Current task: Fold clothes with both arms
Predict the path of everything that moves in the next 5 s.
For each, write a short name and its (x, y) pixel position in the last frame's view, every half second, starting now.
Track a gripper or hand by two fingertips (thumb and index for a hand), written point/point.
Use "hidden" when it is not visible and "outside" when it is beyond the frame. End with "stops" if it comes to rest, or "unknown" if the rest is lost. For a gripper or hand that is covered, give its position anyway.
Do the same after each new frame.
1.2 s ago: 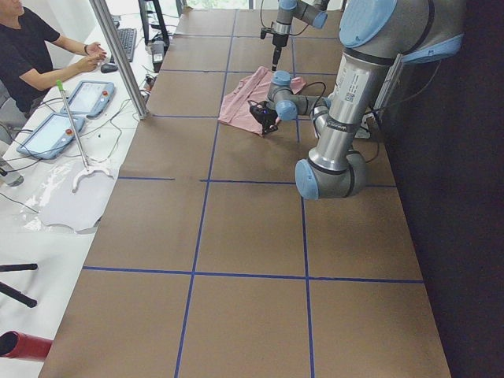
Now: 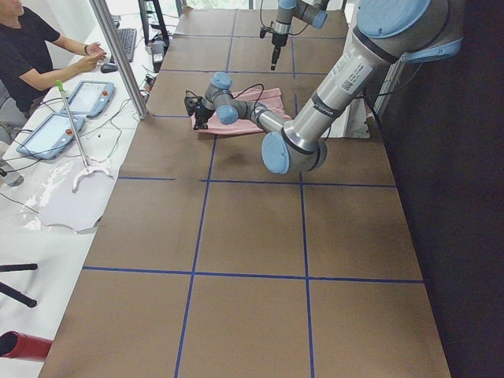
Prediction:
pink shirt: (243, 113) (238, 114) (233, 115) (228, 116) stops
hand on the left: (97, 56)/(103, 58) (97, 55)/(103, 58) (96, 55)/(103, 57) (96, 54)/(103, 56) (96, 54)/(103, 56) (96, 54)/(103, 56) (96, 55)/(103, 56) (95, 55)/(101, 57) (88, 51)/(94, 54) stops
hand on the right: (99, 43)/(106, 53) (99, 43)/(106, 53) (99, 43)/(106, 53) (99, 43)/(106, 53) (99, 43)/(106, 53) (99, 43)/(106, 53) (99, 43)/(106, 53) (98, 43)/(105, 53) (88, 44)/(93, 52) stops
robot's left gripper: (197, 130)/(197, 130) (181, 126)/(181, 125) (179, 126)/(179, 123) (193, 130)/(193, 114) (235, 128)/(228, 112) (273, 132)/(263, 119) (280, 138)/(269, 126) (281, 141)/(270, 130) (279, 140)/(271, 133) (277, 138)/(273, 134) (276, 135)/(275, 134)

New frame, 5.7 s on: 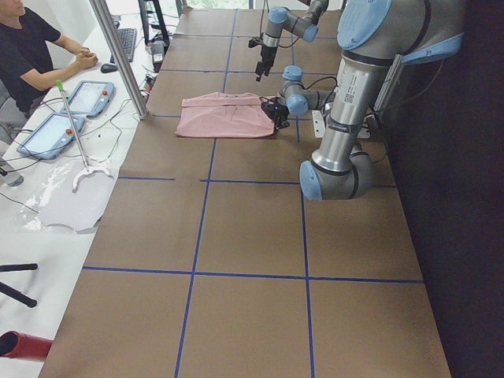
pink shirt: (226, 116) (226, 116) (226, 116) (226, 116) (226, 116) (226, 116) (226, 116) (234, 116) (243, 117) (252, 118) (246, 120)
hand on the right: (87, 49)/(93, 54) (87, 50)/(94, 55) (76, 28)/(76, 30) (63, 3)/(57, 3) (69, 4)/(65, 7) (75, 6)/(74, 13) (81, 9)/(83, 19) (73, 9)/(71, 16) (64, 10)/(58, 12) (54, 10)/(45, 8) (60, 13)/(54, 13)
robot's left gripper: (275, 131)/(275, 131) (275, 131)/(275, 130) (276, 128)/(275, 127) (276, 128)/(276, 128) (276, 129)/(276, 128) (276, 129)/(275, 128) (276, 128)/(276, 128) (277, 127)/(277, 127) (293, 120)/(292, 119) (301, 114)/(301, 114) (272, 114)/(272, 113)
robot's right gripper: (258, 83)/(266, 78) (261, 98)/(269, 91) (264, 103)/(272, 96) (265, 104)/(273, 97) (266, 105)/(271, 99) (268, 104)/(269, 103) (268, 104)/(268, 104) (268, 100)/(268, 99) (275, 95)/(275, 94) (283, 92)/(284, 92) (259, 93)/(259, 93)

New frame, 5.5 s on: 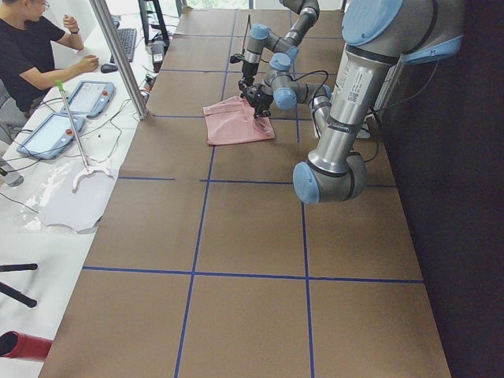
hand on the right: (67, 16)/(65, 20) (77, 27)/(77, 31) (86, 39)/(89, 43) (96, 50)/(101, 54) (96, 49)/(102, 54) (96, 47)/(103, 52) (97, 45)/(104, 51) stops
robot's left gripper: (255, 118)/(255, 118) (213, 132)/(212, 129) (194, 141)/(190, 126) (184, 142)/(183, 125) (159, 174)/(167, 156) (148, 226)/(167, 206) (174, 257)/(195, 236) (201, 284)/(217, 260) (204, 285)/(219, 260) (219, 283)/(230, 255) (227, 284)/(236, 256)
robot's right gripper: (242, 99)/(243, 98) (212, 105)/(213, 105) (187, 97)/(197, 94) (179, 68)/(188, 63) (193, 20)/(195, 10) outside outside outside (251, 7)/(251, 1) stops

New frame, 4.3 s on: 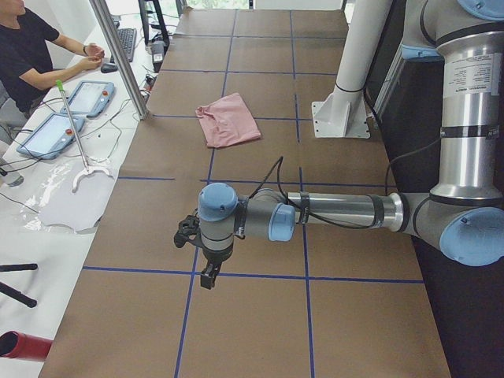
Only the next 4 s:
robot's left gripper: (211, 284)/(224, 258) (225, 283)/(235, 255) (227, 284)/(237, 256) (228, 284)/(237, 256) (228, 284)/(237, 256) (230, 282)/(236, 253) (231, 279)/(235, 250) (225, 281)/(230, 252) (222, 282)/(228, 254)

